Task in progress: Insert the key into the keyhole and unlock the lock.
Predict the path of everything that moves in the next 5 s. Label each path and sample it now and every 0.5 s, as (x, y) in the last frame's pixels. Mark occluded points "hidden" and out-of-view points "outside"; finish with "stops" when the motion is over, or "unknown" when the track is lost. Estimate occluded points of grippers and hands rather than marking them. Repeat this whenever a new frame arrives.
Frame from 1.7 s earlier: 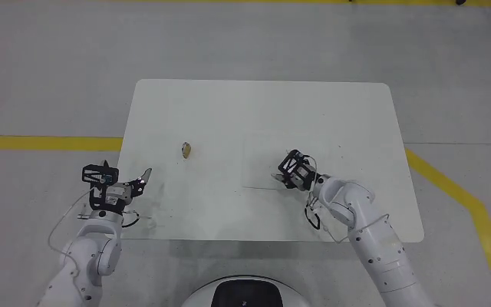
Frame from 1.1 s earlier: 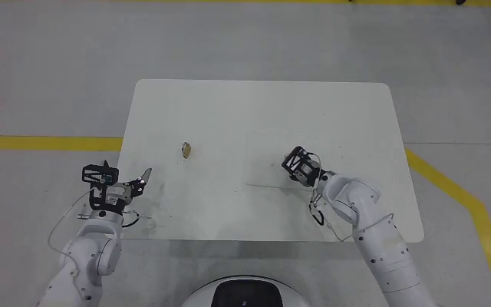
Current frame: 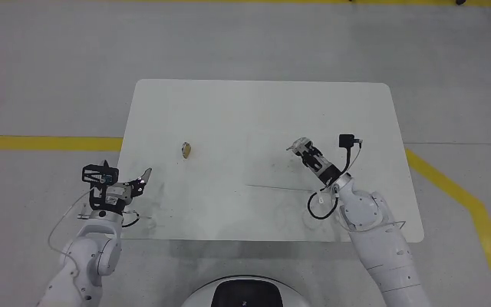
small metal key: (292, 148) (283, 144) (272, 139) (257, 144) (248, 146) (248, 145) (247, 148) (246, 157) (247, 170) (249, 172) (258, 164)
robot's left gripper: (127, 169) (158, 163) (218, 153) (235, 151) (239, 149) (237, 147) (236, 148) (234, 159) (235, 170) (238, 171) (212, 159)
robot's right gripper: (299, 145) (295, 139) (280, 136) (265, 144) (254, 143) (256, 142) (255, 146) (268, 157) (254, 169) (257, 173) (283, 150)

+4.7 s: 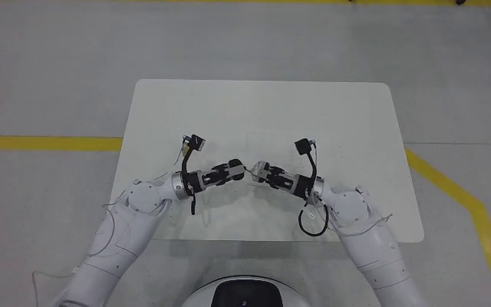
small metal key: (250, 171) (265, 158) (280, 144) (285, 139) (285, 139) (285, 139) (285, 139) (282, 134) (253, 135) (245, 135) (225, 160)
brass padlock: (186, 150) (186, 150) (186, 150) (187, 149) (190, 148) (198, 145) (216, 139) (221, 139) (231, 142) (224, 137) (234, 137)
robot's left gripper: (239, 168) (180, 166) (172, 156) (185, 148) (186, 147) (188, 137) (209, 131) (213, 137) (222, 139) (216, 136) (226, 136)
robot's right gripper: (258, 170) (295, 142) (294, 142) (294, 142) (294, 142) (294, 142) (294, 142) (291, 137) (261, 137) (254, 137) (235, 161)

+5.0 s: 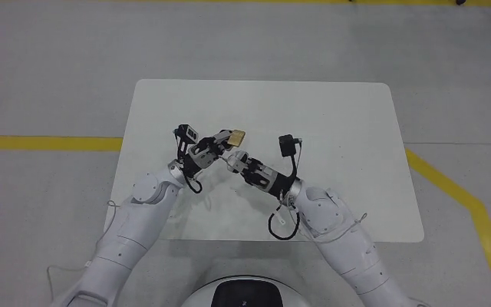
small metal key: (225, 160) (231, 148) (258, 125) (260, 117) (250, 120) (250, 119) (265, 112) (282, 118) (283, 135) stops
brass padlock: (234, 137) (236, 135) (237, 137) (243, 145) (241, 145) (232, 140) (233, 142) (241, 134) (257, 125) (264, 126) (262, 132)
robot's left gripper: (226, 136) (229, 139) (227, 139) (238, 149) (235, 144) (227, 135) (229, 134) (237, 130) (258, 121) (265, 123) (263, 124)
robot's right gripper: (235, 161) (240, 150) (266, 129) (269, 119) (253, 125) (251, 129) (285, 113) (294, 120) (301, 140) (285, 141) (290, 140)

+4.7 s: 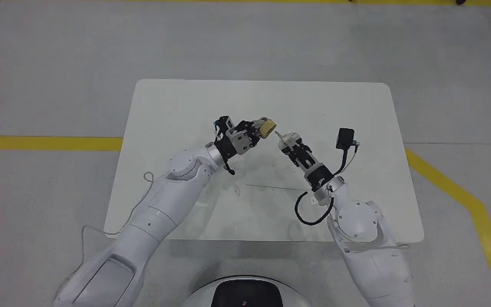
small metal key: (279, 136) (282, 135) (306, 144) (320, 156) (317, 161) (318, 160) (319, 159) (318, 159) (318, 158) (321, 155) (323, 153)
brass padlock: (265, 127) (261, 135) (279, 140) (299, 146) (307, 152) (307, 153) (308, 153) (308, 153) (306, 152) (305, 151) (304, 149)
robot's left gripper: (264, 124) (261, 133) (273, 137) (299, 144) (308, 152) (307, 151) (306, 151) (306, 151) (306, 152) (305, 148) (303, 148)
robot's right gripper: (289, 140) (289, 140) (325, 144) (328, 158) (326, 161) (328, 158) (328, 160) (326, 160) (327, 159) (327, 158) (337, 152)

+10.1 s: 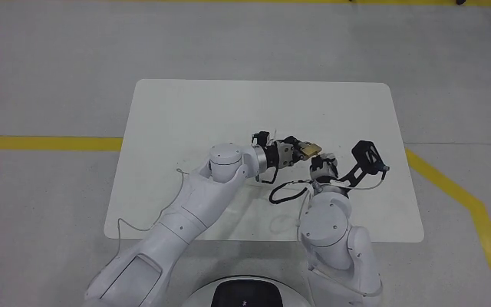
small metal key: (319, 155) (319, 155) (320, 156) (321, 156) (321, 156) (317, 154) (313, 153) (314, 154) (317, 161) (303, 174) (305, 170)
brass padlock: (308, 150) (308, 150) (305, 150) (302, 149) (300, 148) (300, 148) (300, 148) (298, 148) (292, 149) (294, 157) (296, 158)
robot's left gripper: (306, 148) (306, 148) (307, 149) (297, 145) (297, 145) (297, 145) (297, 145) (297, 145) (292, 147) (293, 155) (295, 154)
robot's right gripper: (322, 158) (322, 158) (320, 159) (324, 161) (318, 162) (315, 157) (314, 155) (314, 155) (317, 168) (307, 176) (312, 170)

